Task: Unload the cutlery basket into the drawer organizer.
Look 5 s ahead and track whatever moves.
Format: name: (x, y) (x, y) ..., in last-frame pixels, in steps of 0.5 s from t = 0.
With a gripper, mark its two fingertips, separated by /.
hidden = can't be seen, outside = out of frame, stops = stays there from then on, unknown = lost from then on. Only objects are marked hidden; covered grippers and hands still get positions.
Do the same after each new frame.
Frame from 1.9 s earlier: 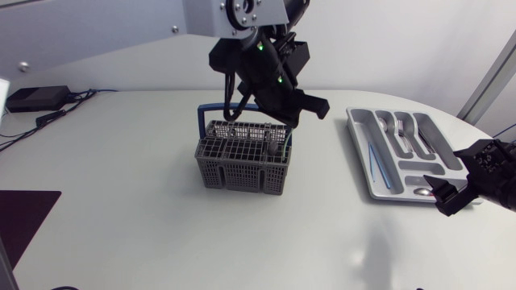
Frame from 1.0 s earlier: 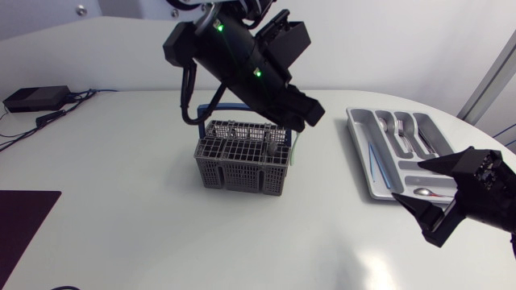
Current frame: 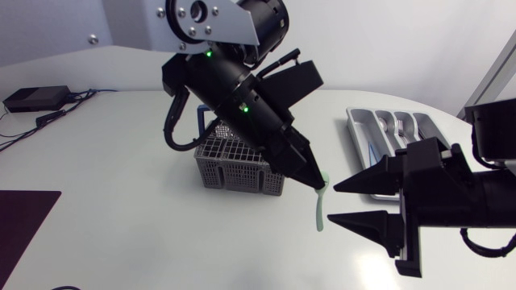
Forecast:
light green plastic spoon: (322, 200) (325, 214) (361, 199) (397, 184) (434, 168) (449, 175) (435, 186) stops
robot's left gripper: (319, 194)/(320, 196) (322, 210)/(323, 212) (319, 205)/(322, 210) (284, 137)/(304, 151) (273, 141)/(295, 152) (263, 138)/(289, 152) (254, 133)/(281, 149) (245, 140)/(271, 156) (230, 143)/(255, 161) (223, 154)/(245, 173) (221, 152)/(243, 172)
robot's right gripper: (326, 220)/(333, 190) (318, 220)/(319, 209) (318, 219)/(318, 218) (371, 182)/(371, 182) (429, 168)/(429, 168) (447, 175)/(447, 175) (451, 182)/(460, 175) (413, 181)/(439, 157) (339, 157)/(364, 138) (286, 155)/(309, 146) (270, 149)/(286, 145)

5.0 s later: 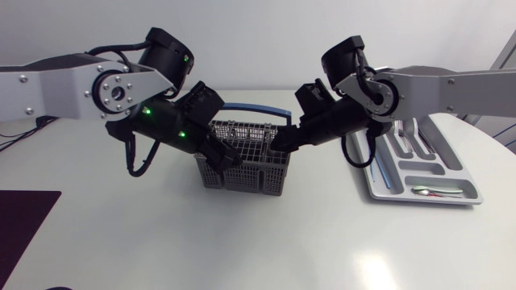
small metal spoon: (270, 162) (270, 162) (269, 161) (269, 145) (320, 133) hidden hidden (440, 193) stops
robot's left gripper: (221, 152)/(243, 172) (229, 160)/(245, 187) (227, 166)/(240, 195) (226, 163)/(239, 191) (222, 161)/(235, 189) (221, 162)/(234, 190) (222, 163)/(235, 191) (209, 159)/(223, 185) (184, 150)/(199, 174) (165, 147)/(181, 165) (180, 148)/(195, 164)
robot's right gripper: (270, 149)/(286, 145) (263, 153)/(276, 149) (264, 150)/(267, 149) (266, 129)/(267, 129) (315, 111)/(315, 111) (407, 152)/(407, 152) (443, 180)/(444, 180) (436, 193)/(445, 194) (426, 162)/(455, 158) (328, 169)/(351, 155) (281, 184)/(300, 169)

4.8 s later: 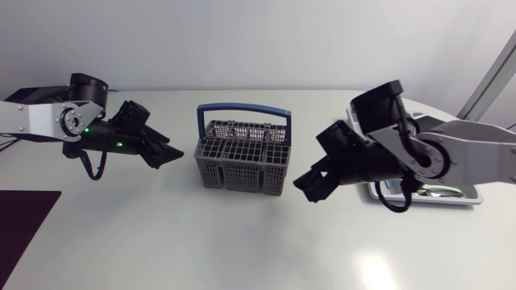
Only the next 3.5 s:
robot's left gripper: (171, 145)/(186, 161) (187, 150)/(201, 167) (190, 151)/(204, 168) (186, 148)/(201, 166) (155, 133)/(174, 151) (112, 128)/(139, 145) (88, 132)/(121, 146) (55, 141)/(100, 150)
robot's right gripper: (293, 186)/(313, 170) (278, 173)/(297, 160) (279, 167)/(297, 155) (275, 167)/(294, 154) (303, 160)/(329, 142) (351, 154)/(386, 135) (391, 152)/(439, 135) (409, 165)/(462, 150)

